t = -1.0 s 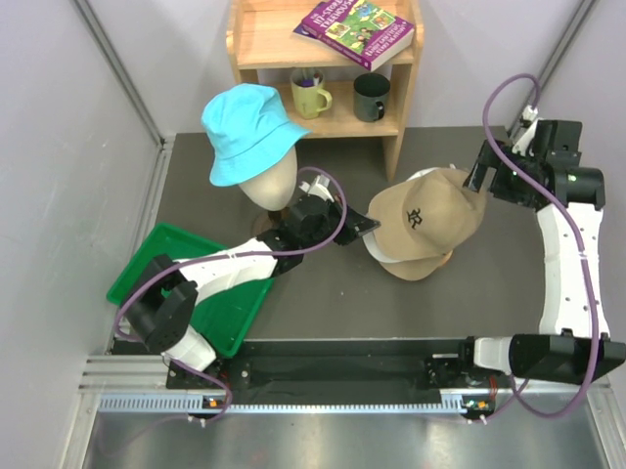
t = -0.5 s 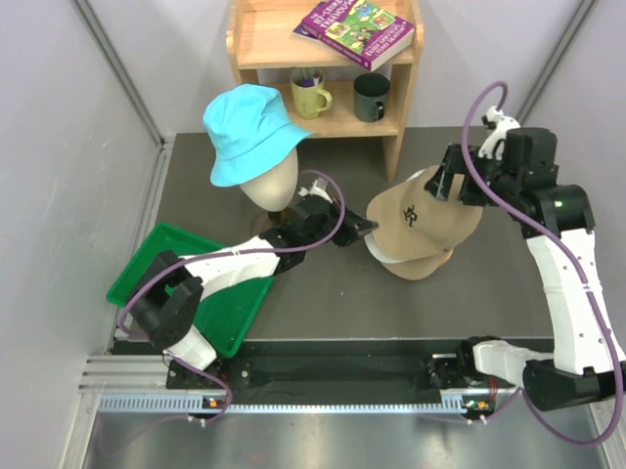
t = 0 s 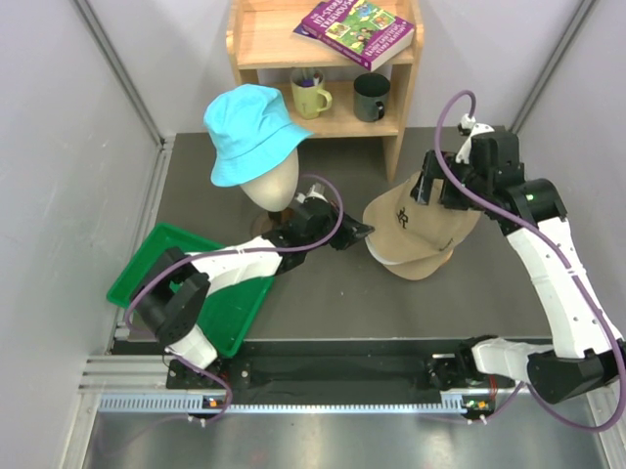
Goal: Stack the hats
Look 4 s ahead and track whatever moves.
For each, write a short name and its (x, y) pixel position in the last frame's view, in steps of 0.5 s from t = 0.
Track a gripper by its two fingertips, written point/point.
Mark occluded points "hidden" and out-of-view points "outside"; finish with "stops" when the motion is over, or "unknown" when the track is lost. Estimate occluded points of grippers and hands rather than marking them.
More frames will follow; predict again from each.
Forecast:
robot's left gripper: (370, 230)/(370, 230) (369, 233)/(369, 233) (369, 233)/(369, 233) (369, 232)/(369, 232) (369, 232)/(369, 232) (369, 233)/(369, 233) (350, 249)/(367, 237) (322, 263)/(351, 261) (243, 264)/(274, 259)
robot's right gripper: (413, 193)/(449, 197) (470, 188)/(498, 208) (466, 215)/(482, 232) (466, 209)/(474, 217) (471, 211)/(471, 211) (474, 224)/(474, 224) (470, 217)/(491, 237) (479, 207)/(507, 228) (472, 218)/(503, 234)

